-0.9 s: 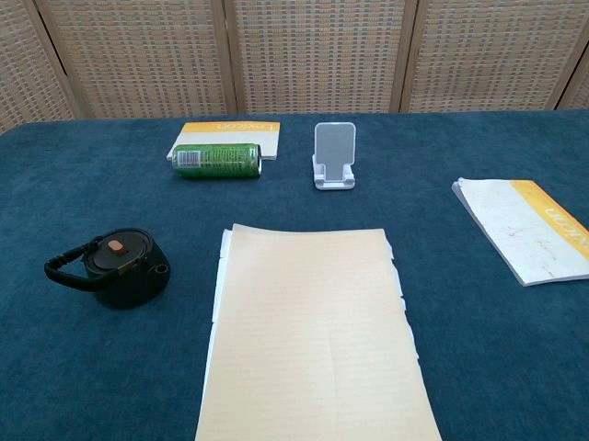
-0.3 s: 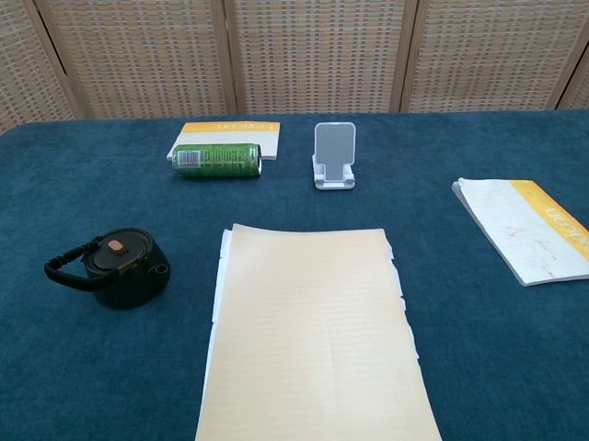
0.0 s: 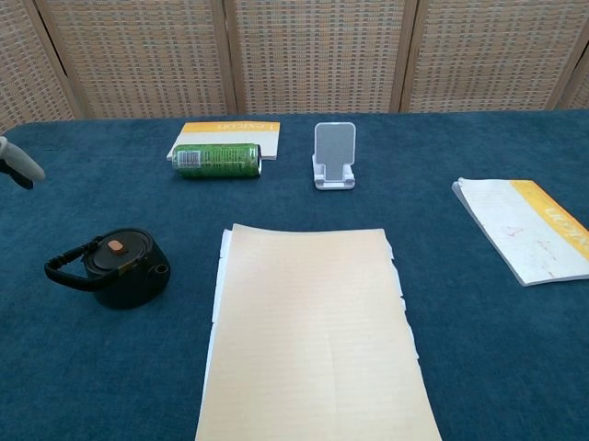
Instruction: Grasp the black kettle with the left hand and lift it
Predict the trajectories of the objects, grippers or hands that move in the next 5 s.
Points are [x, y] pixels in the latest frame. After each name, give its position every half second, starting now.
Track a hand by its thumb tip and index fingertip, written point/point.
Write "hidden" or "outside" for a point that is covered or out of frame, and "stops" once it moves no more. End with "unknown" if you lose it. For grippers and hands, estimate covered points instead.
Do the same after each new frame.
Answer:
black kettle: [120, 268] [120, 268] [120, 268] [120, 268] [120, 268] [120, 273] [104, 280] [52, 301] [39, 301] [26, 289] [21, 272]
left robot hand: [0, 262]/[42, 177] [31, 308]/[95, 230] [32, 332]/[101, 261] [28, 344]/[96, 276] [34, 360]/[102, 295] [39, 364]/[76, 315] [36, 347]/[28, 303] [34, 330]/[0, 276] [26, 309]/[0, 257] [28, 243]/[0, 241] [24, 221]/[0, 228]

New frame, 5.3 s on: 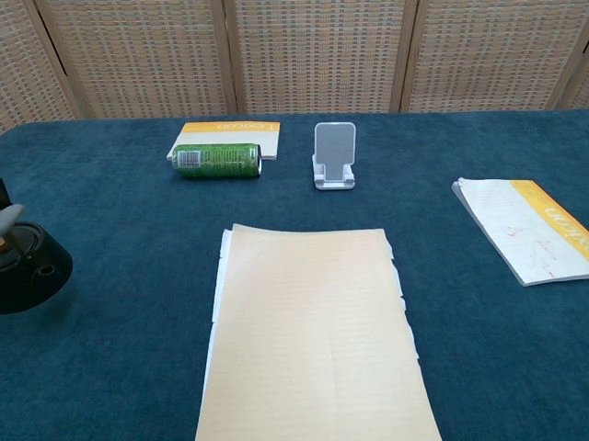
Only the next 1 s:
black kettle: [18, 261] [9, 267] [33, 217]
left robot hand: [22, 208]/[0, 220] [34, 205]/[0, 224] [70, 155]/[6, 170]

